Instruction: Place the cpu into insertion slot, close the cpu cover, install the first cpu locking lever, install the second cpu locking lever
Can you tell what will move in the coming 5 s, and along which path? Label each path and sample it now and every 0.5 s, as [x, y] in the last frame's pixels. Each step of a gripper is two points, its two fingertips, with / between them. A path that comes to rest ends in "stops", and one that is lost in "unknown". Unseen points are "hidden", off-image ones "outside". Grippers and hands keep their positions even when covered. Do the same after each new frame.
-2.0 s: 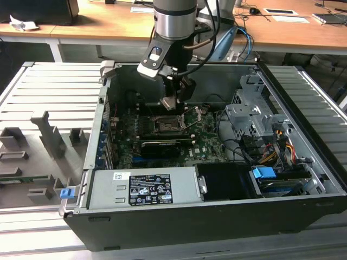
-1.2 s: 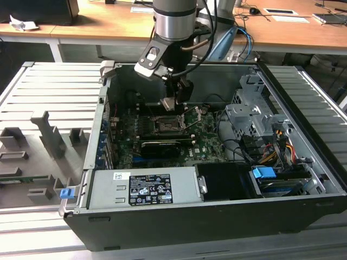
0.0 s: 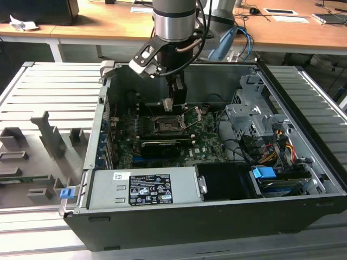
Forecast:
silver square CPU: [168, 105] [168, 108] [168, 110] [168, 110] [168, 110] [168, 111] [168, 112] [168, 113] [167, 114] stops
gripper: [176, 113]/[173, 101] [176, 117]/[173, 105] [176, 118]/[173, 106] [176, 118]/[173, 107] [176, 118]/[173, 107] [175, 119]/[173, 107] [175, 120]/[173, 108] [175, 121]/[173, 109] [175, 121]/[173, 110] stops

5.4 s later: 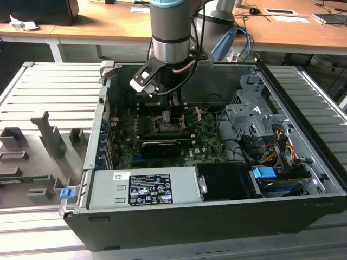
gripper: [174, 125]/[171, 114] [172, 127]/[170, 116] [171, 128]/[169, 116] [170, 129]/[169, 118] [170, 131]/[168, 119] [170, 131]/[168, 120] [170, 132]/[168, 121] [170, 133]/[168, 120] [170, 131]/[168, 119] [169, 128]/[169, 121] [169, 124]/[169, 124]

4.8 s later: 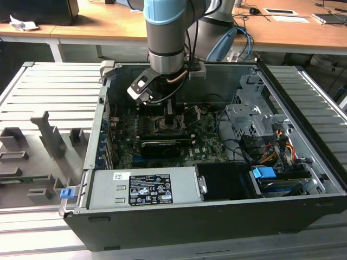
gripper: [169, 125]/[169, 123] [169, 123]/[169, 123] [169, 123]/[169, 122] [172, 122]/[172, 122] [172, 121]/[172, 121] [172, 120]/[172, 120] [172, 119]/[172, 119] [172, 118]/[172, 118] [173, 117]/[173, 117] [175, 117]/[175, 117] [176, 117]/[176, 117]

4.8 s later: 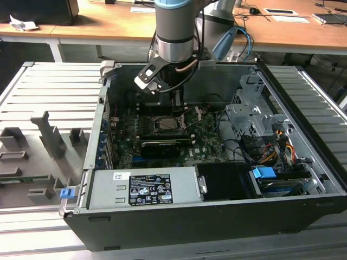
gripper: [176, 117]/[176, 117] [177, 116]/[177, 116] [177, 114]/[177, 114] [178, 114]/[178, 113] [179, 112]/[179, 112] [179, 111]/[179, 111] [180, 111]/[180, 110] [181, 111]/[181, 110] [182, 110]/[182, 110] stops

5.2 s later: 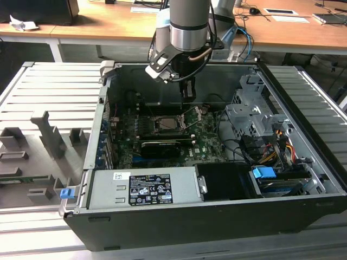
gripper: [185, 110]/[185, 110] [186, 110]/[186, 110] [188, 110]/[188, 110] [189, 110]/[189, 110] [190, 110]/[190, 110] [191, 110]/[191, 110] [192, 110]/[192, 109] [194, 109]/[194, 109] [197, 109]/[197, 109] [199, 109]/[199, 109] [200, 109]/[200, 109]

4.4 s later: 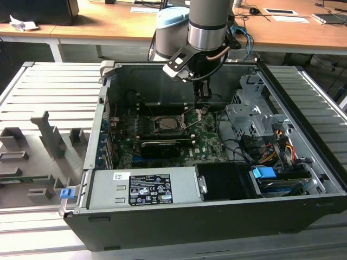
gripper: [199, 109]/[198, 109] [200, 109]/[200, 109] [200, 109]/[200, 109] [200, 110]/[200, 110] [203, 110]/[203, 110] [205, 111]/[205, 111] [208, 112]/[208, 112] [207, 115]/[207, 114] [205, 115]/[205, 115] stops

